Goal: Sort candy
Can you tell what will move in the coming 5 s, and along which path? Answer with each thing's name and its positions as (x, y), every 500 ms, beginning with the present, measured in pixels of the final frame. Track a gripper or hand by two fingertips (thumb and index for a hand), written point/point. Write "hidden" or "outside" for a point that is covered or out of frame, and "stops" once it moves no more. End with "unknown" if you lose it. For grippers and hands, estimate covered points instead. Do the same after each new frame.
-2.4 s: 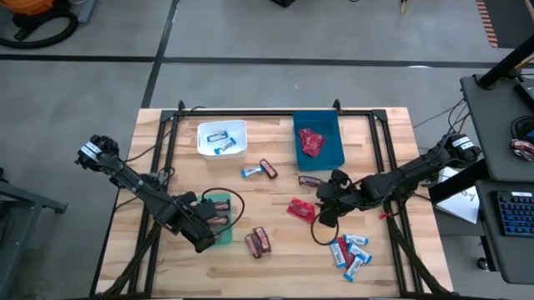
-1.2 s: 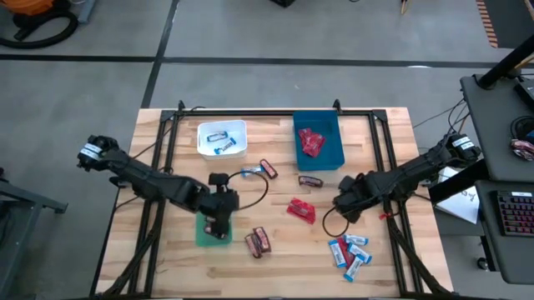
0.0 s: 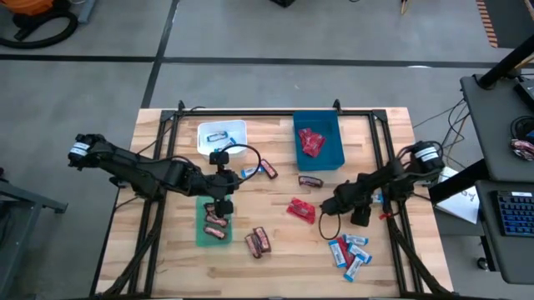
blue and white candy bar: (372, 198) (371, 200) (345, 203) (313, 206) (304, 208) (301, 209) (293, 201) (266, 174) hidden hidden hidden
robot's left gripper: (242, 180)/(242, 180) (250, 186)/(250, 186) (261, 190)/(261, 190) (286, 197)/(285, 204) (300, 202)/(299, 213) (302, 207)/(302, 210) (299, 205)/(299, 205) (262, 164)/(262, 164) (227, 132)/(227, 132) (227, 132)/(229, 135) (230, 133)/(234, 138)
robot's right gripper: (367, 207)/(369, 196) (366, 205)/(366, 203) (348, 209)/(348, 208) (310, 209)/(310, 208) (300, 213)/(300, 211) (300, 213)/(299, 211) (301, 215)/(299, 207) (301, 205)/(300, 194) (300, 203)/(300, 193) (300, 202)/(300, 192) (301, 199)/(303, 190)

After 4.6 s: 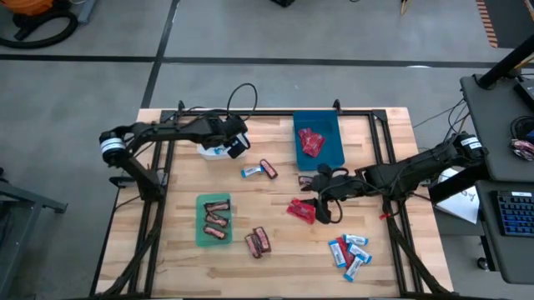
brown candy bar: (310, 181) (310, 181) (310, 181) (310, 181) (310, 181) (309, 180) (308, 180) (308, 180) (307, 179) (303, 182) (297, 192)
robot's left gripper: (227, 131)/(230, 135) (233, 136)/(236, 141) (254, 170)/(256, 177) (257, 185)/(258, 193) (258, 190)/(258, 196) (260, 192)/(260, 199) (261, 192)/(261, 199) (260, 193)/(261, 199) (260, 193)/(261, 199) (263, 194)/(264, 200) (266, 197)/(266, 203)
robot's right gripper: (300, 201)/(301, 191) (302, 198)/(304, 188) (309, 201)/(312, 192) (319, 195)/(321, 186) (317, 192)/(320, 183) (317, 191)/(318, 186) (316, 192)/(316, 192) (313, 190)/(313, 190) (311, 191)/(316, 181) (309, 189)/(311, 185) (303, 197)/(303, 197)

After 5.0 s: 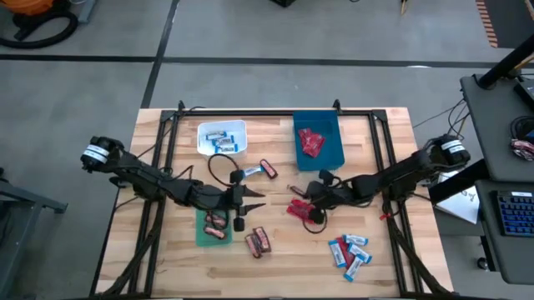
brown candy bar: (297, 192) (285, 202) (280, 204) (279, 203) (261, 199) (226, 210) (217, 215) stops
robot's left gripper: (266, 197)/(266, 203) (264, 193)/(265, 203) (283, 197)/(283, 210) (282, 202)/(282, 204) (265, 196)/(266, 198) (220, 203)/(221, 204) (211, 206)/(213, 207) (209, 208)/(212, 209) (204, 208)/(210, 212) (237, 186)/(240, 194) (254, 171)/(257, 179)
robot's right gripper: (303, 197)/(303, 197) (287, 210)/(287, 210) (286, 210)/(286, 210) (287, 208)/(287, 207) (288, 207)/(288, 196) stops

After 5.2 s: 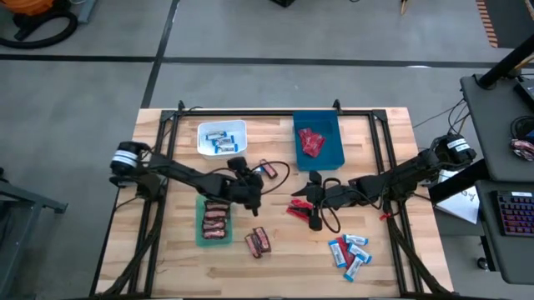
robot's left gripper: (255, 172)/(258, 179) (257, 169)/(259, 176) (257, 168)/(259, 174) (258, 172)/(258, 173) (259, 187)/(259, 187) (260, 177)/(259, 186) (260, 178)/(259, 184) (263, 182)/(263, 182) (238, 144)/(238, 144) (230, 134)/(231, 134) (232, 133)/(234, 137)
robot's right gripper: (291, 208)/(291, 196) (291, 208)/(292, 197) (291, 208)/(292, 197) (292, 208)/(292, 197) (292, 208)/(292, 197) (292, 208)/(293, 197) (292, 208)/(293, 197) (292, 208)/(293, 197) (292, 208)/(293, 197) (292, 194)/(295, 183) (291, 177)/(295, 167)

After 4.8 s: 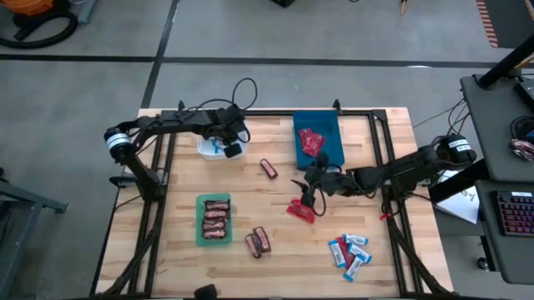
blue and white candy bar: (355, 240) (355, 240) (355, 240) (355, 240) hidden hidden hidden hidden (310, 195) (300, 193) (284, 190)
robot's left gripper: (232, 135)/(233, 137) (231, 131)/(234, 138) (233, 124)/(237, 131) (241, 159)/(243, 168) (241, 165)/(242, 175) (244, 165)/(245, 175) (246, 166)/(246, 176) (246, 166)/(247, 176) (255, 173)/(255, 183) (269, 184)/(267, 195) (277, 185)/(275, 195)
robot's right gripper: (291, 179)/(295, 169) (291, 178)/(295, 167) (291, 188)/(295, 178) (307, 202)/(312, 195) (336, 223)/(344, 217) (358, 248)/(363, 237) (357, 245)/(361, 234) (354, 235)/(355, 234) (317, 204)/(317, 203) (287, 191)/(287, 190) (272, 190)/(273, 189)

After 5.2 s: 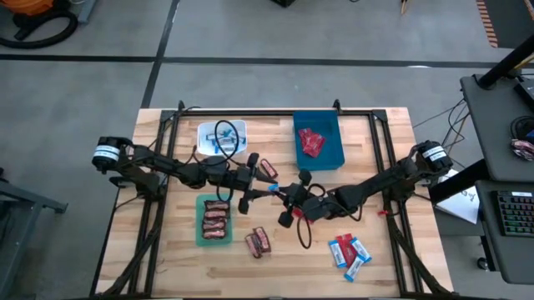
blue and white candy bar: (277, 188) (275, 187) (237, 148) hidden hidden hidden (224, 132) stops
hand on the left: outside outside outside outside outside outside outside (10, 69)/(19, 77) (73, 103)/(75, 111) (163, 36)/(168, 45) (185, 5)/(190, 15)
hand on the right: outside outside outside outside outside outside (11, 65)/(8, 76) (35, 43)/(42, 44) (90, 34)/(96, 35) (161, 27)/(166, 30) (220, 7)/(225, 11)
robot's left gripper: (278, 184)/(276, 193) (277, 186)/(277, 187) (239, 146)/(239, 146) (217, 130)/(217, 130) (222, 129)/(223, 131) (222, 126)/(225, 132) (235, 145)/(237, 151) (233, 166)/(234, 173) stops
robot's right gripper: (272, 190)/(273, 189) (271, 192)/(275, 185) (278, 177)/(284, 166) (280, 166)/(287, 155) (281, 166)/(288, 156) (281, 168)/(288, 158) (276, 170)/(282, 160) (269, 167)/(276, 158) (261, 170)/(267, 162) (264, 168)/(271, 160) (266, 173)/(271, 166)

